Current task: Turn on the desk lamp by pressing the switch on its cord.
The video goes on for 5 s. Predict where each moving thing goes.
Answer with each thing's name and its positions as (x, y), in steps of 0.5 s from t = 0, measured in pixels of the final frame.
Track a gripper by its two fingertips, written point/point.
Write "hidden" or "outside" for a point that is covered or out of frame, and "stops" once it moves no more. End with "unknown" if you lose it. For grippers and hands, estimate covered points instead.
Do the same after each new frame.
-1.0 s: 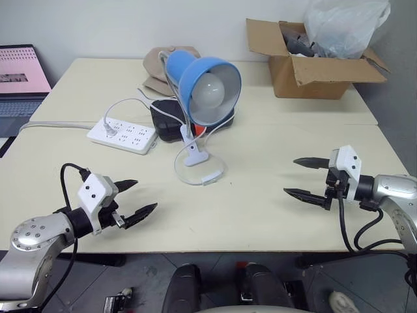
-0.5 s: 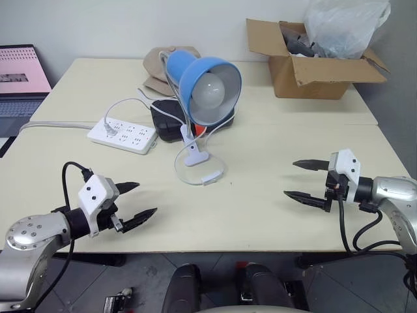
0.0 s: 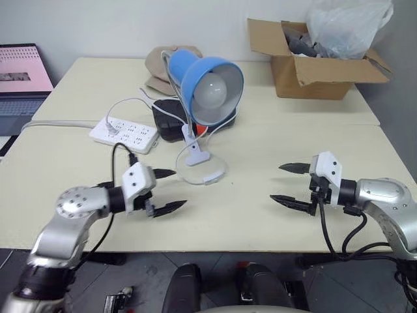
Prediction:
white inline cord switch: (212, 177) (212, 177) (212, 177) (214, 177) (233, 179) (239, 180) (238, 180) (238, 181) (238, 183) (237, 179) (235, 167)
left gripper: (177, 172)/(188, 200) (199, 168)/(207, 192) (208, 170)/(212, 186) (208, 176)/(212, 183) (226, 175)/(229, 185) (232, 177)/(235, 186) (232, 177)/(234, 186) (232, 177)/(235, 187) (233, 179)/(235, 188) (231, 176)/(233, 185) (230, 165)/(233, 171)
right gripper: (278, 167)/(270, 196) (276, 174)/(264, 202) (277, 177)/(265, 205) (276, 176)/(265, 204) (272, 162)/(263, 196) (239, 169)/(234, 201) (238, 170)/(234, 196) (238, 173)/(236, 191) (239, 179)/(238, 188) (239, 162)/(237, 191) (275, 166)/(266, 197)

